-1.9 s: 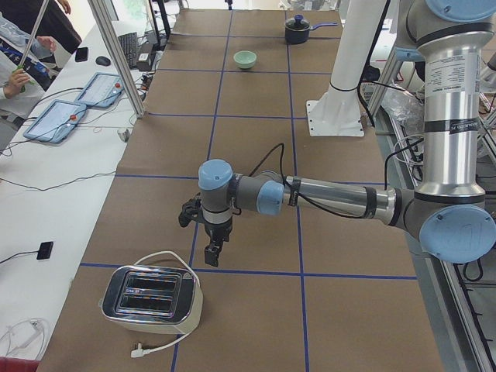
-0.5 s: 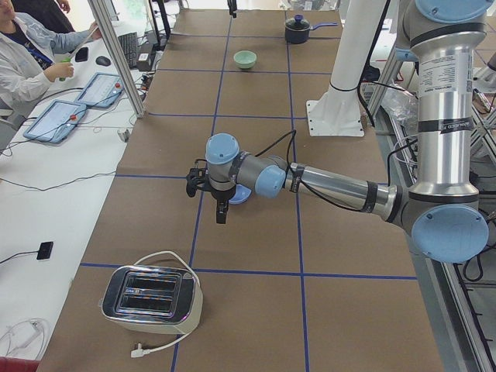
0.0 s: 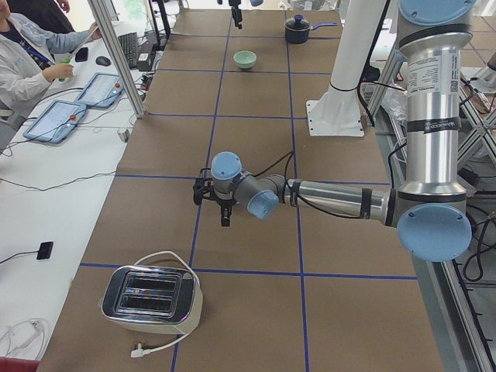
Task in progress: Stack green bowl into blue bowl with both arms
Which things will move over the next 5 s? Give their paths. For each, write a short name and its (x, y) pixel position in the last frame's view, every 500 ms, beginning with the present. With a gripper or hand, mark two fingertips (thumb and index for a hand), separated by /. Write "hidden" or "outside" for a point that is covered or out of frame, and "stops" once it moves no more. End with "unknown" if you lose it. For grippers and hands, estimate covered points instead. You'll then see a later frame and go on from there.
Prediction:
green bowl: (245, 60) (245, 60) (245, 60) (245, 60) (245, 60) (245, 60) (244, 61) (240, 60) (237, 59) (233, 59) (229, 64)
blue bowl: hidden hidden (236, 192) (236, 192) (234, 192) (233, 191) (231, 188) (227, 172) (224, 156) (222, 139) (230, 114)
robot's left gripper: (226, 222)/(228, 200) (225, 216)/(226, 195) (227, 212)/(227, 192) (229, 210)/(229, 192) (231, 209)/(231, 195) (232, 205)/(232, 197) (232, 199)/(232, 197) (232, 196)/(232, 195) (230, 182)/(230, 182) (227, 150)/(227, 149) (236, 123)/(236, 122)
robot's right gripper: (240, 28)/(237, 26) (239, 41)/(236, 37) (239, 48)/(237, 44) (241, 52)/(238, 49) (242, 56)/(239, 53) (242, 57)/(240, 55) (241, 56)/(241, 56) (241, 55)/(240, 55) (238, 54)/(237, 53) (230, 54)/(230, 53) (229, 60)/(229, 60)

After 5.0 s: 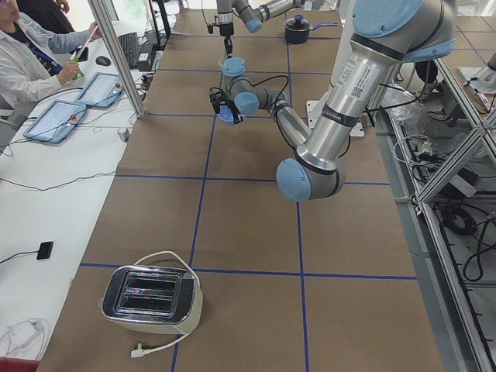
green bowl: (229, 64) (229, 64) hidden hidden hidden (243, 98) (241, 100) (240, 102) stops
robot's left gripper: (236, 124)/(236, 123) (241, 116)/(241, 115) (242, 117)/(242, 117) (241, 121)/(239, 112) (232, 131)/(232, 117) (227, 143)/(227, 129) stops
robot's right gripper: (229, 60)/(229, 59) (229, 59)/(229, 59) (232, 60)/(232, 60) (234, 65)/(234, 65) (238, 78)/(238, 78) (239, 92)/(239, 91) (238, 96)/(238, 96) (236, 96)/(236, 95) stops

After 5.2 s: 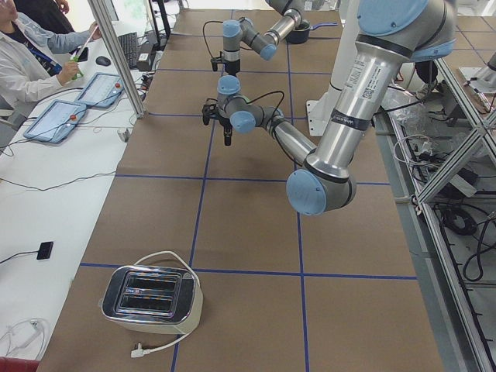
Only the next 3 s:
hand on the right: (97, 28)/(102, 33) (97, 28)/(102, 33) (96, 27)/(101, 33) (102, 29)/(107, 32) (111, 31)/(117, 32) (120, 34)/(128, 32) (124, 35)/(132, 32)
robot's left gripper: (227, 145)/(228, 130) (217, 149)/(219, 133) (212, 189)/(218, 170) (214, 213)/(222, 192) (216, 232)/(225, 209) (223, 264)/(231, 238) (226, 273)/(234, 246)
robot's right gripper: (234, 96)/(232, 91) (220, 69)/(219, 63) (217, 50)/(217, 43) (232, 32)/(232, 25) (242, 19)/(242, 12) (242, 10)/(243, 2) (241, 6)/outside

